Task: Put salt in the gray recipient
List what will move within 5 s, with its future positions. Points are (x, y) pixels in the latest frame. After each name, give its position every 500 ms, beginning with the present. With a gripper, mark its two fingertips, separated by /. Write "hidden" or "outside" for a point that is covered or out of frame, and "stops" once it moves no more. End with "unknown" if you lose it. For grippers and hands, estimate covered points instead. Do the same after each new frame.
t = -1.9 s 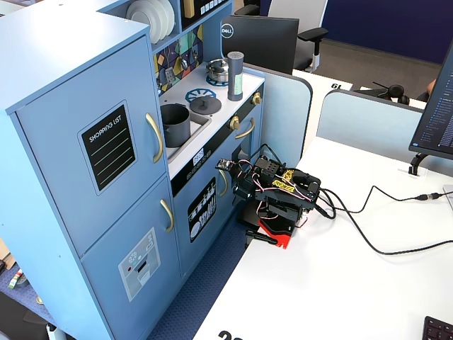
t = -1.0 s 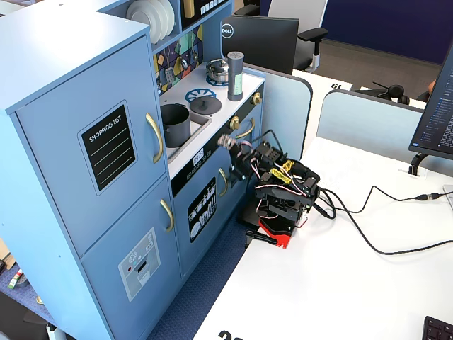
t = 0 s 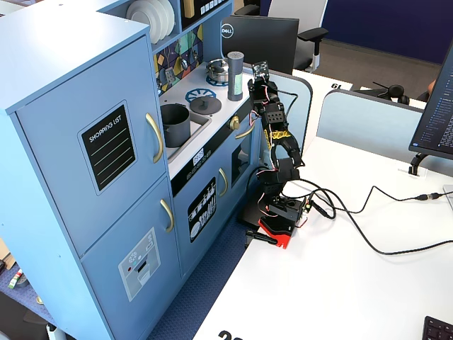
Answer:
gray cylindrical salt shaker: (235, 76) (235, 76) (235, 76) (235, 76) (233, 74) (226, 67) (193, 72) (173, 81) (169, 84) (163, 82) (166, 91)
black robot gripper: (249, 82)/(253, 81) (237, 80)/(250, 80) (225, 81)/(246, 78) (219, 78)/(242, 75) (219, 72)/(239, 72) (215, 60)/(231, 66) (185, 60)/(196, 76) (166, 65)/(165, 86) (167, 71)/(159, 92) (164, 69)/(155, 91) (166, 80)/(156, 97)

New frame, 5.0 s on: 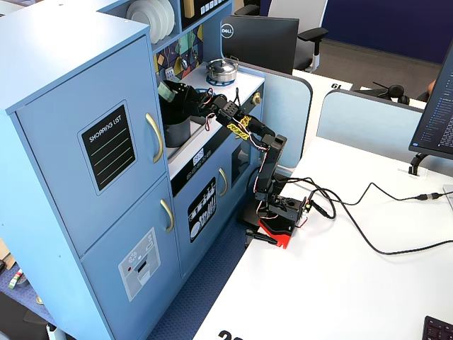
gray cylindrical salt shaker: (166, 91) (161, 84) (161, 80) (162, 84) (162, 80) (210, 54) (233, 54) (234, 67) (233, 75) (236, 76) (237, 76)
black robot gripper: (166, 80)/(156, 97) (160, 69)/(154, 91) (161, 66)/(154, 88) (159, 68)/(155, 92) (156, 65)/(157, 90) (201, 47)/(213, 59) (223, 52)/(239, 55) (223, 65)/(240, 66) (222, 73)/(239, 74) (224, 76)/(241, 76) (221, 79)/(243, 76)

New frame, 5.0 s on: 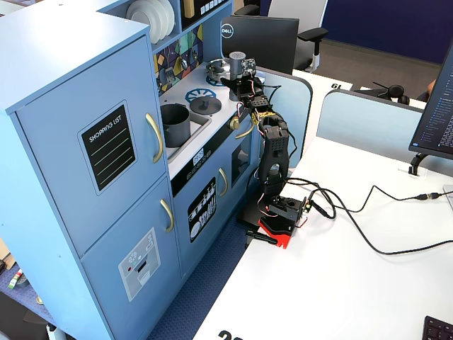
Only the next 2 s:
black robot gripper: (221, 79)/(243, 76) (233, 91)/(251, 86) (227, 150)/(234, 155) (220, 195)/(229, 193) (232, 203)/(235, 204)

